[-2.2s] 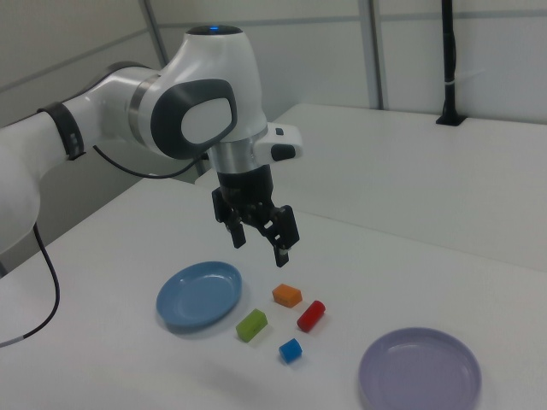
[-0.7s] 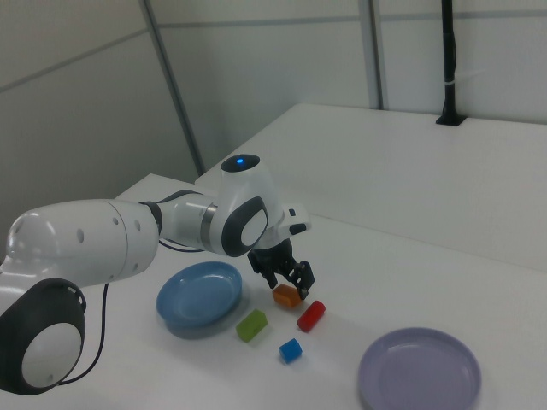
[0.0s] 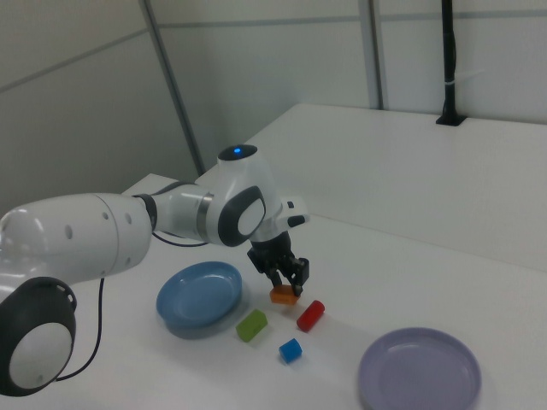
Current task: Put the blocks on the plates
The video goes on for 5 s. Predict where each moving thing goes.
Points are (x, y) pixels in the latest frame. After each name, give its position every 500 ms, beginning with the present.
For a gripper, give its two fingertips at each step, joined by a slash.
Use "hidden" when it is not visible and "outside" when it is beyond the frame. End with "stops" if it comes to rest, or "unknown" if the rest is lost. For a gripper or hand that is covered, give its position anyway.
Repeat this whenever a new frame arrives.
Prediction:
orange block: (285, 295) (253, 289) (221, 283) (216, 283) (218, 285) stops
green block: (251, 325) (251, 325) (251, 325) (251, 325) (251, 325) (251, 325) (248, 323) (235, 310) (221, 298) (210, 289) (211, 296)
gripper: (298, 293)/(280, 287) (244, 277)/(227, 273) (228, 276)/(212, 273) (228, 272)/(198, 268) (262, 268)/(233, 259) (269, 315)/(240, 304) (272, 324)/(244, 313) (268, 330)/(251, 323) (264, 315)/(253, 311) (209, 288)/(199, 286) (215, 300)/(195, 297)

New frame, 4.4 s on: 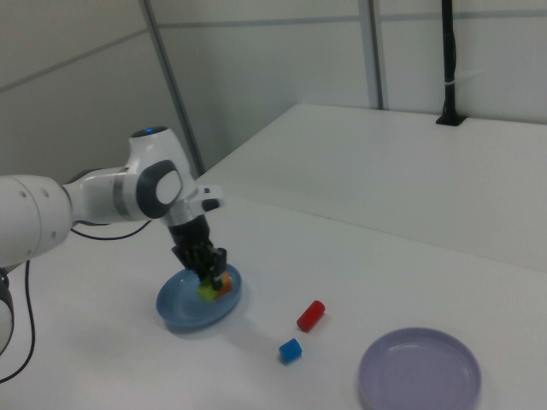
green block: (210, 288) (211, 295) (212, 302) stops
red cylinder block: (311, 316) (311, 316) (311, 316) (311, 316) (314, 316) (322, 317) (376, 339) (400, 356) (394, 360) (390, 356) (388, 355)
gripper: (219, 287)/(208, 285) (211, 299)/(194, 296) (253, 285)/(225, 278) (323, 318)/(295, 304) (327, 325)/(310, 316) (331, 323)/(320, 317) (392, 338)/(379, 331) (415, 366)/(401, 358) (417, 357)/(387, 337) (348, 338)/(314, 318) (305, 359)/(276, 342)

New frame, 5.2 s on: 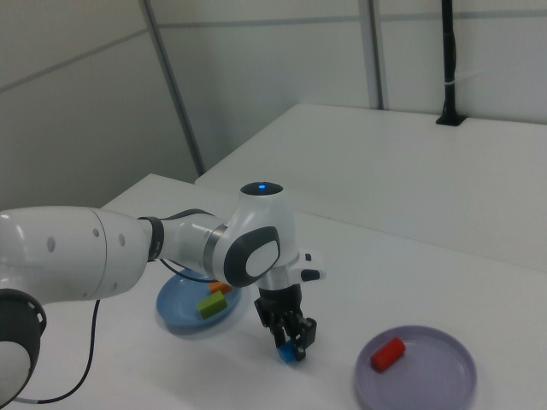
blue cube: (289, 351) (330, 353) (371, 355) (396, 360) (409, 367) stops
gripper: (301, 357)/(282, 346) (311, 346)/(298, 338) (386, 342)/(370, 334) (420, 371)/(403, 360) (426, 367)/(393, 348) (370, 320)/(335, 300) (301, 278)/(270, 262) (265, 250)/(229, 237) (273, 260)/(237, 245) (282, 249)/(250, 231) (289, 251)/(257, 230)

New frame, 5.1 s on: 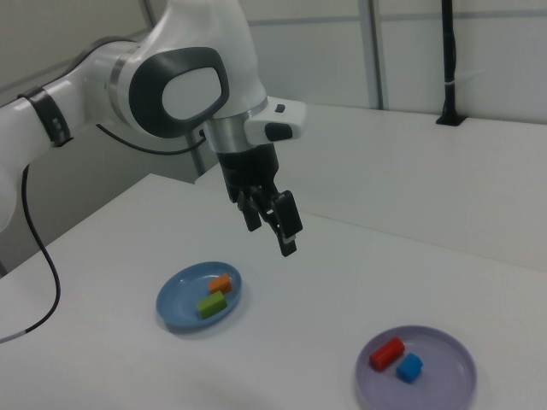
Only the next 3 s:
gripper: (289, 252)/(258, 229) (290, 253)/(259, 229) (289, 252)/(258, 229) (272, 241)/(235, 221) (258, 234)/(221, 215) stops

